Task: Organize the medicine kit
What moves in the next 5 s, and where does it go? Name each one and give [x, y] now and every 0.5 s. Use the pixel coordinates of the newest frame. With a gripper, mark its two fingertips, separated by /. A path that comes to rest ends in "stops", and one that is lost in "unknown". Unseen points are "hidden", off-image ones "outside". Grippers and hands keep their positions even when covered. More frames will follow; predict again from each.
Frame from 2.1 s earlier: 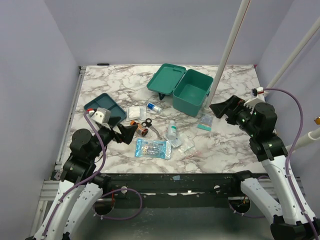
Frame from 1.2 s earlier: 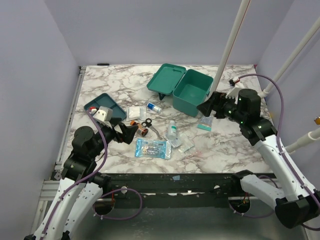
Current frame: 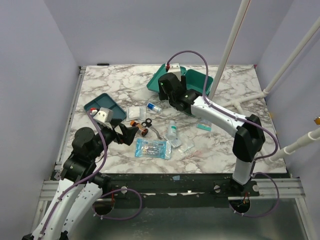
green medicine box with hinged lid: [181, 89] [181, 89] [180, 89] [178, 89] [170, 86] [162, 86] [159, 86] stops
robot's right gripper: [166, 91]/[179, 90] [172, 83]/[183, 85] [174, 89]/[175, 89] [171, 89]/[172, 89] [163, 86]/[164, 87] [156, 85]/[159, 86] [147, 87]/[156, 91] [152, 74]/[163, 78] [161, 99]/[172, 98] [187, 125]/[198, 124] [202, 108]/[211, 109]

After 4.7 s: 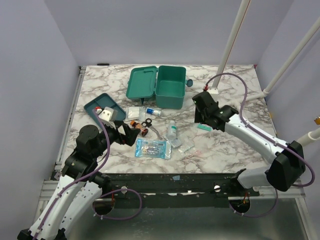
small zip bag with teal strip: [205, 122] [205, 122] [205, 122] [205, 122] [205, 122] [205, 120] [204, 119] [193, 104] [179, 86] [169, 87] [166, 92]
robot's right gripper: [198, 117]/[208, 118] [207, 97]/[215, 99] [205, 91]/[214, 94] [203, 106]/[213, 109] [200, 114]/[209, 117] [202, 117]/[205, 118] [203, 119]/[203, 119] [194, 103]/[194, 103] [177, 81]/[177, 81] [167, 81]/[167, 81] [163, 91]/[166, 92]

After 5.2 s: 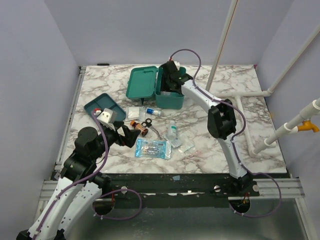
white plastic bottle: [172, 130] [172, 130] [172, 130] [172, 130] [172, 130] [172, 130] [174, 118] [175, 101] [172, 86] [173, 82] [173, 81]
small clear packet of wipes: [174, 140] [174, 140] [174, 140] [174, 140] [174, 140] [174, 140] [178, 131] [181, 114] [178, 99] [177, 90] [174, 87]
robot's right gripper: [162, 89]/[169, 89] [169, 77]/[182, 78] [180, 107]/[193, 107] [175, 124]/[187, 125] [166, 129]/[178, 131] [168, 133]/[176, 134] [172, 126]/[178, 126] [175, 105]/[181, 105] [169, 86]/[176, 86] [169, 79]/[175, 81] [170, 75]/[176, 77]

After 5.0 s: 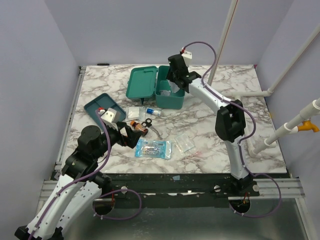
white plastic bottle: [173, 82] [174, 87] [176, 89] [179, 89] stops
brown medicine bottle with orange cap: [139, 128] [139, 128] [139, 128] [139, 128] [139, 128] [139, 128] [139, 128] [139, 128] [140, 128] [143, 120] [150, 101]
robot's left gripper: [127, 123]/[142, 131] [127, 123]/[142, 131] [127, 123]/[142, 131] [127, 123]/[142, 131] [126, 123]/[142, 131] [120, 123]/[137, 128] [111, 121]/[130, 124] stops
robot's right gripper: [170, 75]/[176, 77] [169, 85]/[174, 86] [169, 86]/[178, 88] [168, 75]/[179, 77] [162, 78]/[176, 77] [151, 116]/[162, 109] [142, 130]/[151, 122] [135, 130]/[143, 122] [137, 132]/[141, 128] [141, 121]/[145, 117] [151, 97]/[157, 94]

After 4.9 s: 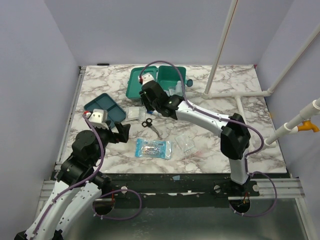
brown medicine bottle with orange cap: [147, 104] [159, 87] [166, 85] [165, 90] stops
blue and clear packet of swabs: [153, 149] [153, 149] [153, 149] [153, 149] [153, 149] [153, 149] [155, 149] [155, 147] [158, 130] [162, 110] [165, 91]
robot's left gripper: [110, 121]/[129, 124] [119, 123]/[137, 127] [136, 130]/[151, 138] [145, 137]/[157, 151] [151, 139]/[157, 156] [155, 145]/[158, 159] [158, 149]/[159, 153] [159, 149]/[160, 150] [162, 130]/[163, 132] [167, 91]/[169, 92] [172, 74]/[174, 75]
robot's right gripper: [148, 103]/[153, 100] [162, 75]/[168, 75] [164, 84]/[169, 85] [162, 89]/[167, 90] [159, 89]/[168, 91] [164, 80]/[174, 82] [171, 82]/[181, 84] [178, 84]/[189, 86] [191, 78]/[202, 80] [194, 91]/[205, 92] [196, 101]/[205, 102]

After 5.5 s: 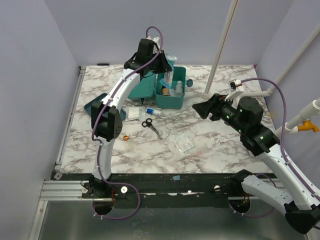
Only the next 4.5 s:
blue and clear packet of swabs: [168, 71] [170, 81] [173, 87] [170, 86] [170, 86] [170, 86] [170, 86] hidden hidden hidden
robot's left gripper: [169, 69]/[170, 69] [170, 77]/[172, 77] [167, 78]/[175, 76] [159, 70]/[169, 69] [144, 81]/[156, 82] [128, 102]/[141, 104] [123, 120]/[136, 123] [125, 125]/[137, 128] stops
robot's right gripper: [194, 105]/[203, 104] [192, 107]/[201, 107] [191, 107]/[200, 107] [187, 109]/[196, 108] [179, 105]/[188, 104] [171, 91]/[181, 89] [168, 98]/[175, 90] [165, 102]/[169, 93] [165, 98]/[165, 97] [158, 99]/[158, 99]

